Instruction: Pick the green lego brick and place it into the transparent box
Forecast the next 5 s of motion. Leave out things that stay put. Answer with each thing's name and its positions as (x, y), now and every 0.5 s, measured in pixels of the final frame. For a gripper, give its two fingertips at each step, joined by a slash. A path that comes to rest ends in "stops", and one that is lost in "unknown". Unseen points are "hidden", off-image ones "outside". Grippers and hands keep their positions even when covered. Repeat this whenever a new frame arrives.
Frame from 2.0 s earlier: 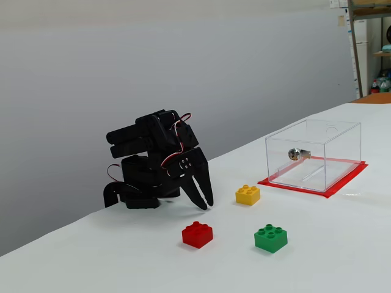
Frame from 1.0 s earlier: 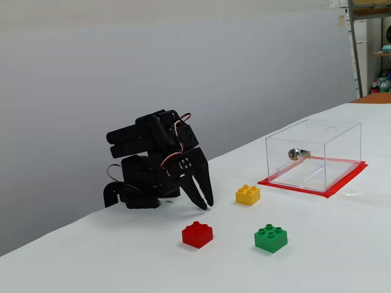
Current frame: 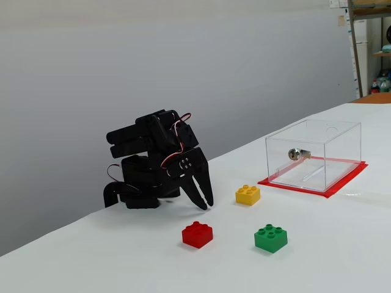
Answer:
gripper: (212, 204)/(208, 206) (212, 204)/(208, 206) (220, 190)/(216, 191) (234, 170)/(231, 172) (255, 178)/(251, 180) (272, 200)/(268, 202) (277, 205)/(269, 210) (273, 212)/(248, 230) (282, 219)/(258, 238) (282, 229)/(259, 249) (285, 231)/(263, 250)

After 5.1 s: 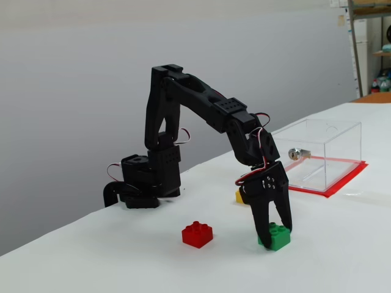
green lego brick: (274, 237) (281, 232) (276, 185) (272, 137) (281, 116) (294, 104) (302, 113) (308, 134) (313, 164) (290, 168) (290, 168)
gripper: (286, 232)/(267, 248) (286, 233)/(276, 241) (288, 195)/(278, 202) (278, 147)/(269, 152) (291, 115)/(290, 119) (291, 105)/(296, 108) (296, 116)/(303, 118) (303, 124)/(310, 127) (305, 123)/(317, 127) (306, 122)/(310, 124) (301, 104)/(301, 104)

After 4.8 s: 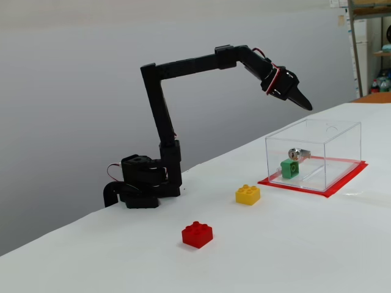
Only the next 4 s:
gripper: (303, 110)/(304, 110) (290, 103)/(290, 104) (251, 123)/(250, 124) (232, 160)/(230, 160) (230, 191)/(229, 191) (229, 199)/(228, 199) (214, 202)/(213, 203) stops

